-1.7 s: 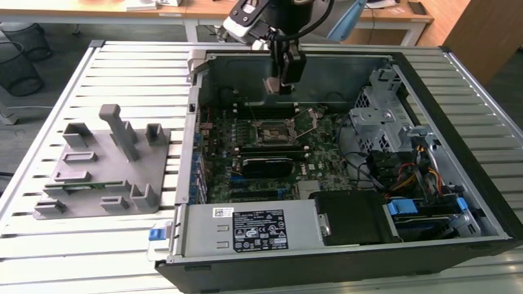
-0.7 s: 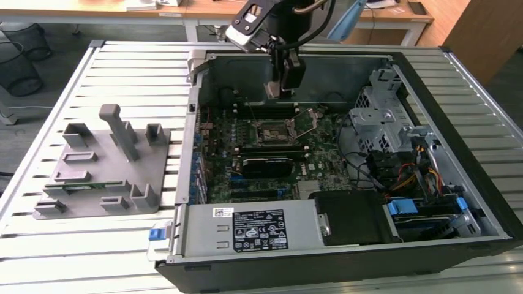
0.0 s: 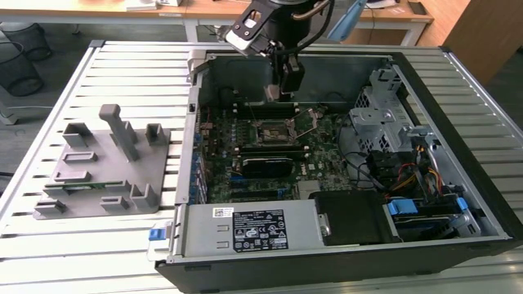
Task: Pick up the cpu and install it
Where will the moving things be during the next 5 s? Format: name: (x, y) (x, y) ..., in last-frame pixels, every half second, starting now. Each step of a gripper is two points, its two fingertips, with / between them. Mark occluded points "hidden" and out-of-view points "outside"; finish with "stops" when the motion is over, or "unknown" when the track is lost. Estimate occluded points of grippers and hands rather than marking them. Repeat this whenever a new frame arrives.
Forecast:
square silver CPU: (279, 91) (278, 93) (278, 95) (278, 97) (277, 100) (277, 102) (277, 105) (276, 107) (276, 109) stops
gripper: (283, 106)/(278, 91) (283, 107)/(278, 92) (282, 108)/(277, 93) (281, 110)/(277, 95) (281, 113)/(277, 98) (280, 116)/(276, 101) (280, 118)/(276, 103) (280, 120)/(276, 106) (279, 123)/(276, 108) (279, 124)/(275, 110) (279, 127)/(275, 112)

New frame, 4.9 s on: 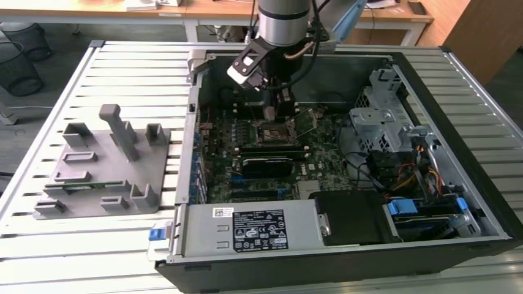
square silver CPU: (276, 113) (276, 115) (276, 117) (276, 119) (276, 120) (276, 122) (275, 124) stops
gripper: (279, 126)/(275, 111) (279, 128)/(275, 114) (279, 130)/(275, 115) (278, 132)/(275, 117) (278, 133)/(274, 119) (278, 135)/(274, 120) (278, 136)/(274, 122) stops

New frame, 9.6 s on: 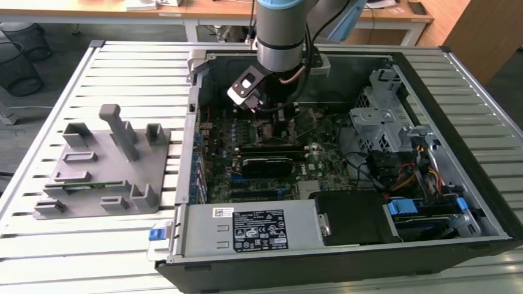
gripper: (277, 140)/(274, 126) (276, 136)/(275, 127) (275, 131)/(275, 130) (275, 129)/(275, 129) (275, 129)/(275, 128) (275, 128)/(275, 128) (275, 127)/(275, 127) (276, 126)/(276, 126) (276, 124)/(276, 124) stops

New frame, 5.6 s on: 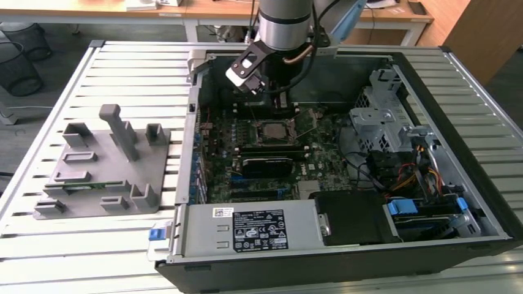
gripper: (276, 123)/(276, 122) (277, 122)/(277, 122) (277, 120)/(277, 120) (280, 120)/(280, 119) (284, 119)/(284, 119) (285, 117)/(285, 117) (287, 117)/(287, 117) (292, 117)/(292, 117) (296, 117)/(296, 116) (299, 117)/(299, 116) (303, 116)/(302, 116)

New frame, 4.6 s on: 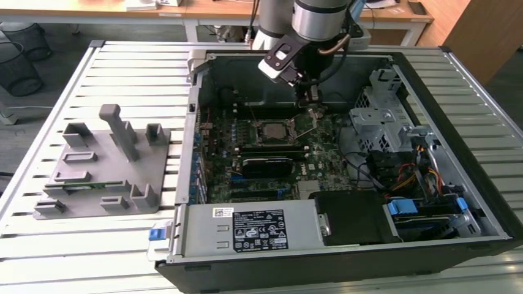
gripper: (299, 116)/(299, 116) (303, 116)/(303, 116) (306, 116)/(306, 116) (308, 116)/(308, 116) (310, 116)/(310, 116) (313, 116)/(313, 116) (314, 116)/(314, 116) stops

